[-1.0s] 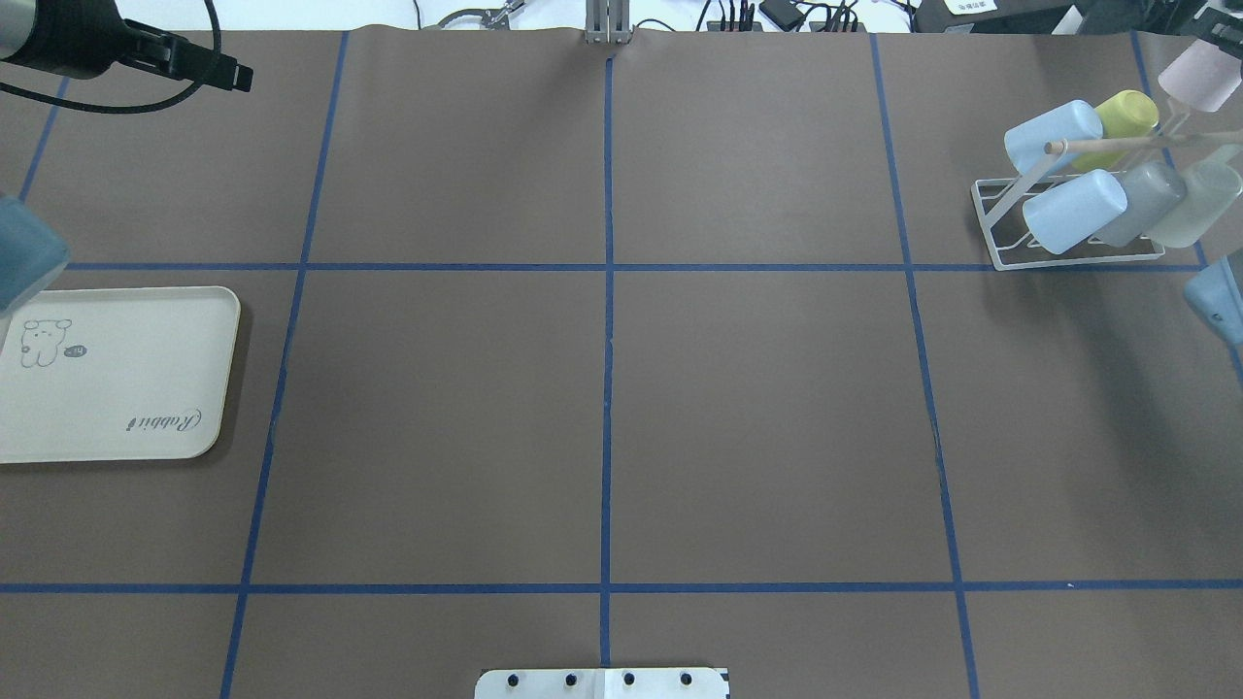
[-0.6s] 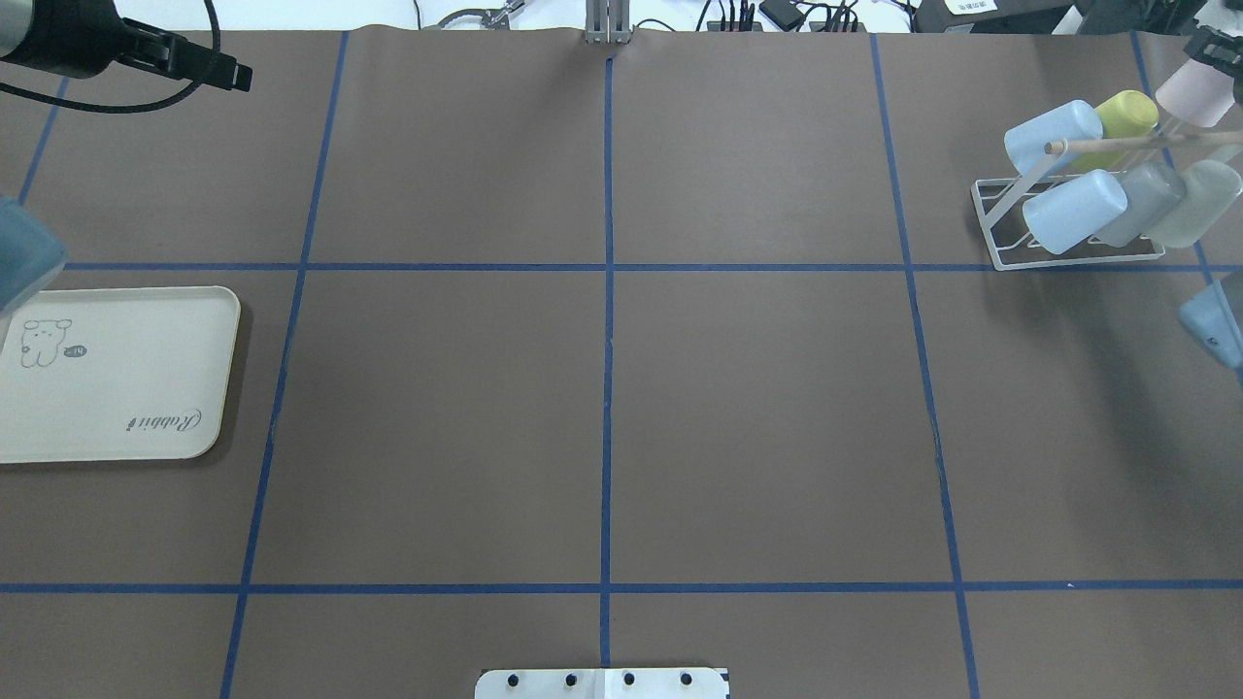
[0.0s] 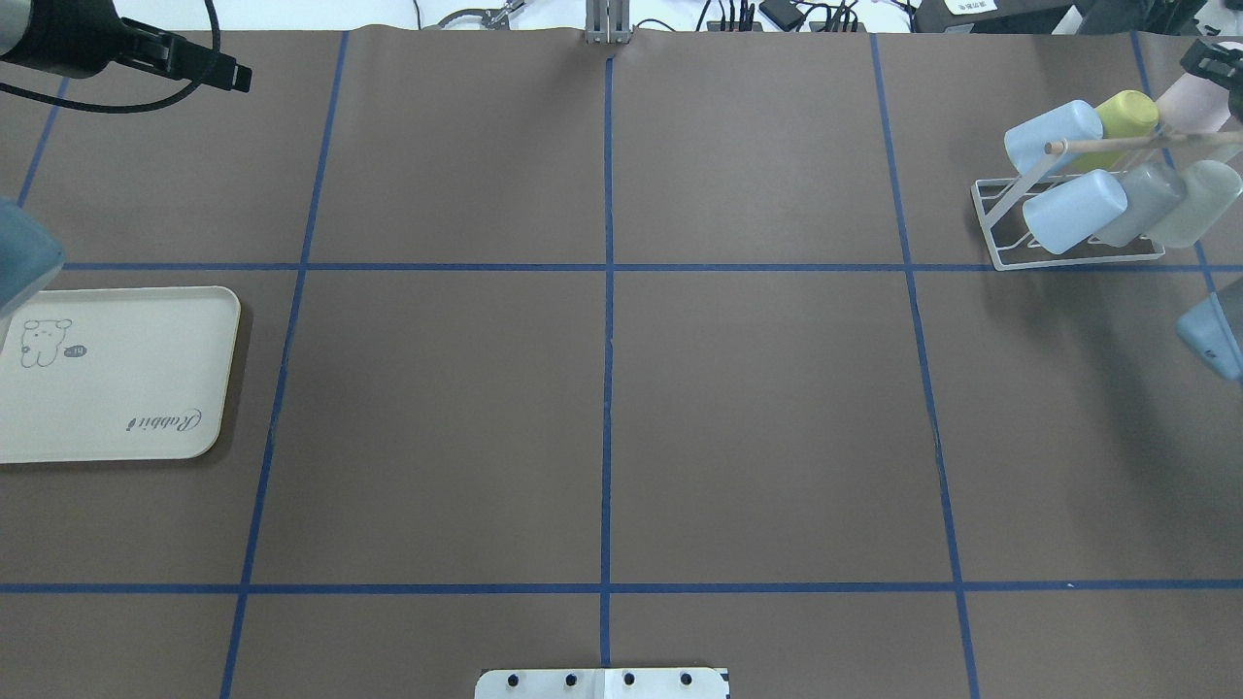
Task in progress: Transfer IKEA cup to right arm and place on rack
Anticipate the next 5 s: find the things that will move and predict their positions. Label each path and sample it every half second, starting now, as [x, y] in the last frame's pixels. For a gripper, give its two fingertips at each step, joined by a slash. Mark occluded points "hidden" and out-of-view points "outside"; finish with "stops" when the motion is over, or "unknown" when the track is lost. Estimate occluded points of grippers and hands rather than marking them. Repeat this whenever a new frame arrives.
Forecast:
pale pink cup: [1189, 109] [1175, 118] stops
robot's left gripper: [169, 55]/[246, 81] [170, 57]/[247, 82] [166, 53]/[243, 79] [79, 8]/[160, 49] outside outside outside outside outside outside outside
robot's right gripper: [1202, 51]/outside [1190, 61]/[1241, 78] [1174, 61]/outside [1168, 76]/outside outside outside outside outside outside outside outside

